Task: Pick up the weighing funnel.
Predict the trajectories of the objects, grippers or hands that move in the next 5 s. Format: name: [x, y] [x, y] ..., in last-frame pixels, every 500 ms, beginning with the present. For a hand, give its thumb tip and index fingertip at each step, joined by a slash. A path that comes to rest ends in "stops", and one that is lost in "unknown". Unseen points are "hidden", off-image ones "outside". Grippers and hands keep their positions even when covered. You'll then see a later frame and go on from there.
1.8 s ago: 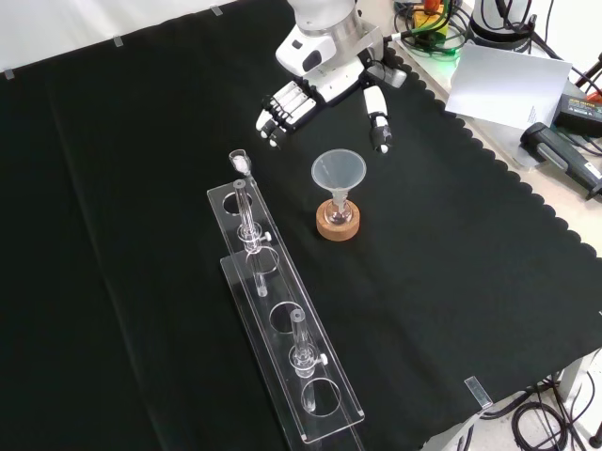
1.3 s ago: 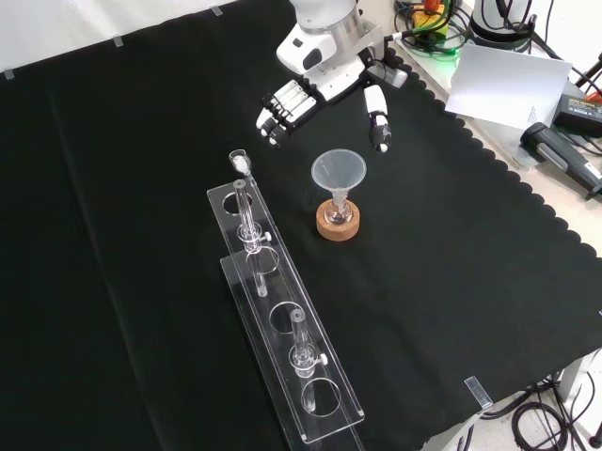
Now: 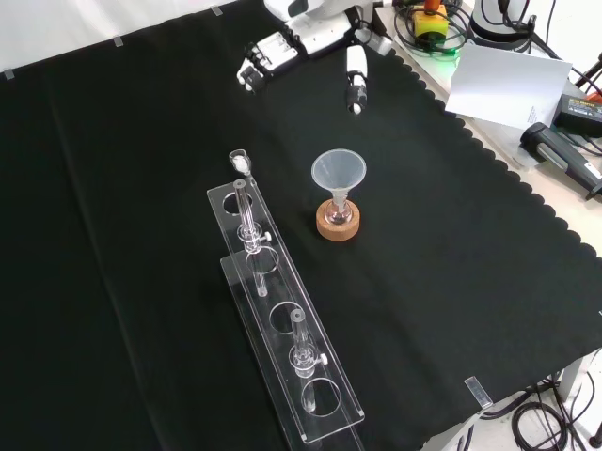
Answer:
white five-fingered robot hand: [357, 111]/[250, 90] [351, 98]/[247, 84] [348, 88]/[245, 85] [334, 103]/[239, 108] [319, 118]/[231, 128] [299, 133]/[218, 139] [284, 147]/[208, 154] [275, 154]/[209, 161] [274, 158]/[213, 165] [272, 161]/[216, 167] [269, 161]/[216, 166]

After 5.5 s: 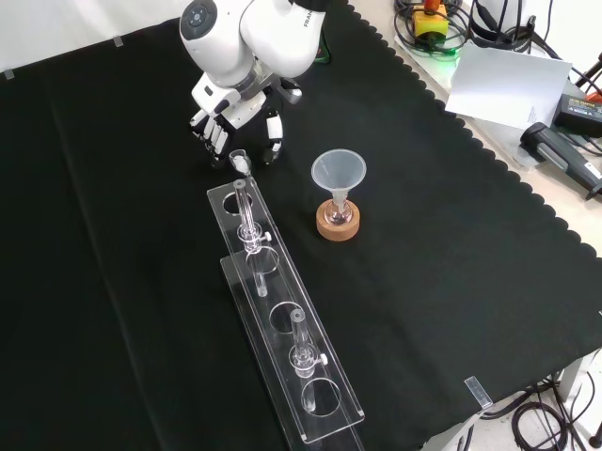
white five-fingered robot hand: [266, 162]/[216, 165] [265, 163]/[218, 168] [264, 165]/[221, 169] [262, 167]/[224, 170] [260, 166]/[229, 167] [258, 165]/[232, 166] [258, 168]/[233, 169] [259, 170]/[233, 170] [258, 170]/[232, 169] [257, 166]/[230, 165] [256, 161]/[227, 159]

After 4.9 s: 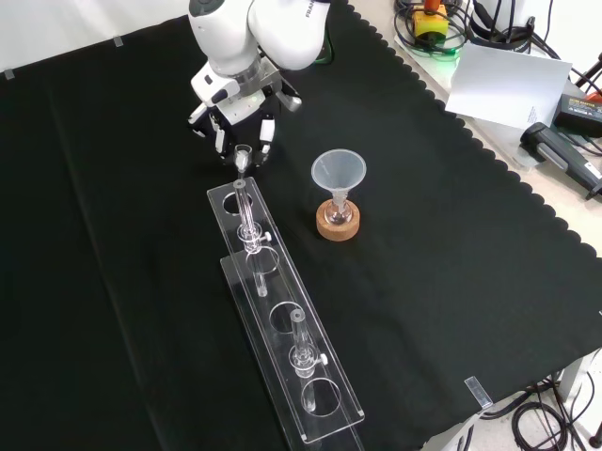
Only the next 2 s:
small glass weighing funnel with white powder: [242, 162] [241, 149] [240, 135] [240, 122] [240, 112]
white five-fingered robot hand: [256, 163]/[228, 162] [255, 150]/[226, 148] [254, 136]/[224, 134] [255, 123]/[224, 120] [256, 114]/[225, 111]

